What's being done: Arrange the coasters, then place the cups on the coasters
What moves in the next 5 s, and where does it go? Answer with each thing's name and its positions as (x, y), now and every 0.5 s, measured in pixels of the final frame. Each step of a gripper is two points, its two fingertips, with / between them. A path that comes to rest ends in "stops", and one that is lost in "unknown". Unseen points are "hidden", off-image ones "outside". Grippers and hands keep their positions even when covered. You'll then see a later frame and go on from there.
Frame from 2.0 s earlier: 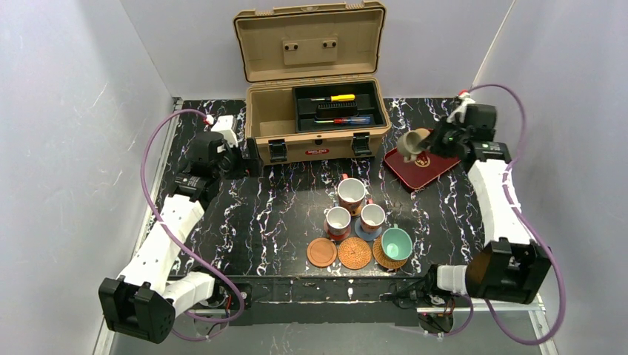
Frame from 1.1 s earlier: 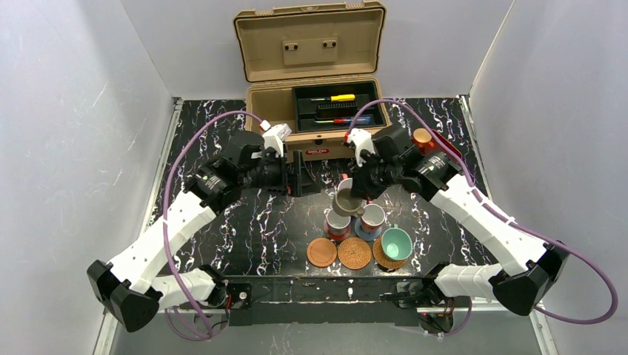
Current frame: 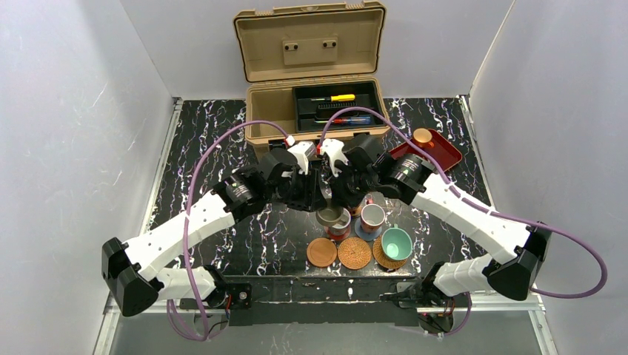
small grey cup: (330, 214) (325, 213) (304, 205) (292, 193) (288, 191) (278, 196) (272, 201) (283, 191) (309, 207) (340, 234) (348, 244)
robot's left gripper: (318, 201)/(326, 203) (318, 204)/(318, 204) (294, 200)/(294, 200) (282, 191)/(282, 191) (279, 190)/(279, 190) (271, 191)/(271, 191) (264, 195)/(264, 195) (255, 211)/(281, 204) (246, 198)/(277, 196) (242, 186)/(271, 184) (238, 186)/(267, 187)
robot's right gripper: (332, 203)/(334, 201) (326, 199)/(327, 198) (322, 182)/(339, 175) (304, 189)/(318, 188) (292, 190)/(304, 190) (289, 186)/(294, 186) (283, 188)/(284, 188) (293, 185)/(294, 185) (319, 194)/(319, 193) (351, 237)/(351, 236) (353, 242)/(353, 242)

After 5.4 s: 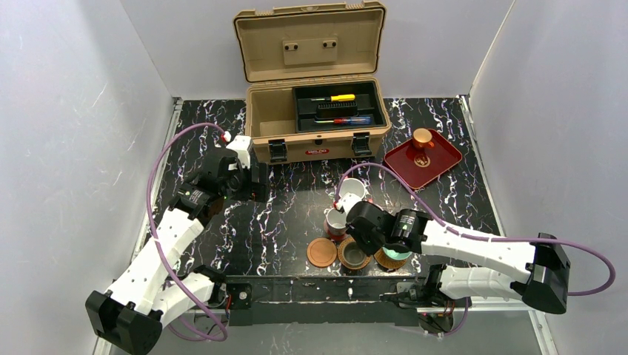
robot's right gripper: (360, 244)/(360, 244) (358, 242)/(358, 242) (359, 243)/(360, 243) (357, 245)/(364, 239) (352, 238)/(366, 231) (359, 241)/(374, 239) (363, 247)/(374, 246) (362, 246)/(367, 246) (366, 247)/(367, 246) (363, 241)/(364, 240) (361, 240)/(362, 239)

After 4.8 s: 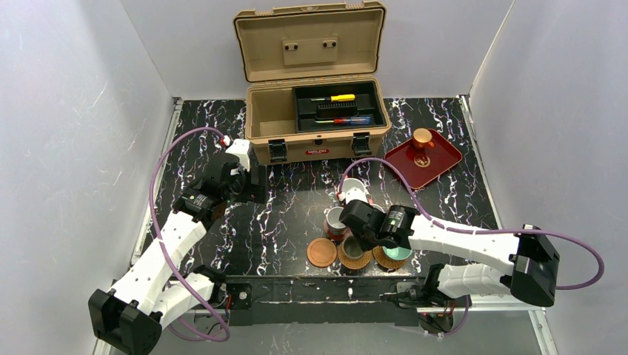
robot's right gripper: (362, 240)/(363, 240) (360, 239)/(361, 239) (360, 241)/(361, 241) (361, 241)/(361, 241) (360, 242)/(365, 239) (358, 242)/(372, 234) (360, 200)/(384, 193) (395, 145)/(420, 153) (413, 140)/(429, 154) (420, 138)/(431, 152) (427, 140)/(435, 152)

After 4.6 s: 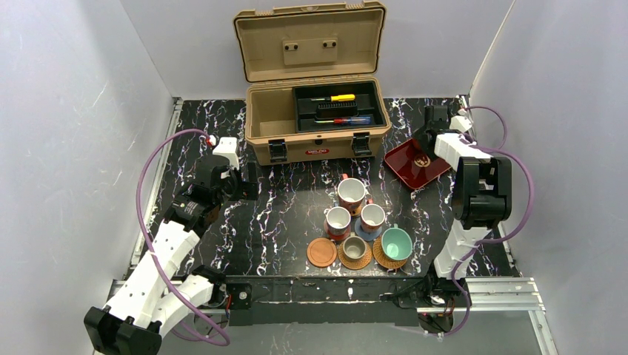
small orange cup: hidden hidden (420, 139) (420, 134) (419, 147) (418, 156) (418, 157) (417, 157) (416, 157) (414, 158) (416, 149)
robot's right gripper: (421, 138)/(432, 152) (426, 141)/(435, 152) (425, 143)/(431, 151) (426, 139)/(433, 145) (427, 152)/(435, 157) (424, 159)/(432, 164) (423, 156)/(438, 164) (427, 158)/(438, 167) (422, 154)/(432, 163) (420, 160)/(425, 164) (424, 162)/(424, 162)

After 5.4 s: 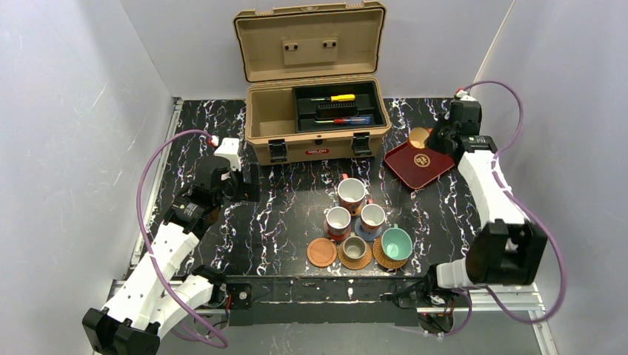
small orange cup: (419, 138) (360, 169) (343, 197) (327, 225) (314, 249) (317, 252) stops
robot's left gripper: (231, 182)/(261, 183) (231, 181)/(260, 181) (222, 166)/(251, 164) stops
robot's right gripper: (427, 141)/(427, 141) (366, 165)/(367, 164) (326, 211)/(326, 211) (315, 237)/(316, 236) (320, 242)/(321, 241) (324, 245)/(324, 245) (326, 245)/(327, 244) stops

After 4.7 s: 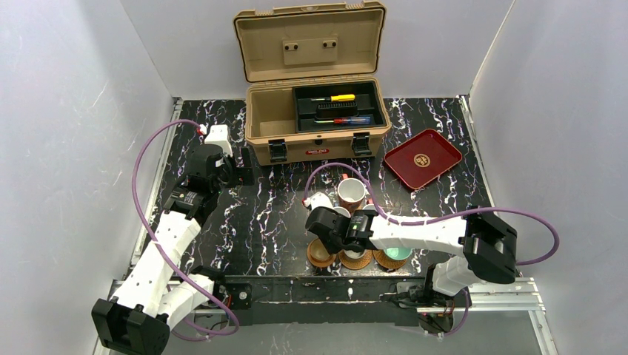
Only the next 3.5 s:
robot's left gripper: (223, 169)/(252, 167) (223, 169)/(252, 167) (223, 169)/(252, 167) (223, 169)/(252, 167) (221, 169)/(250, 166) (214, 171)/(243, 165) (195, 164)/(224, 152) (179, 176)/(211, 166)
robot's right gripper: (328, 243)/(329, 242) (328, 243)/(329, 242) (326, 244)/(330, 241) (323, 247)/(333, 240) (315, 230)/(334, 216) (363, 164)/(389, 163) (428, 139)/(457, 145) (437, 146)/(469, 151)

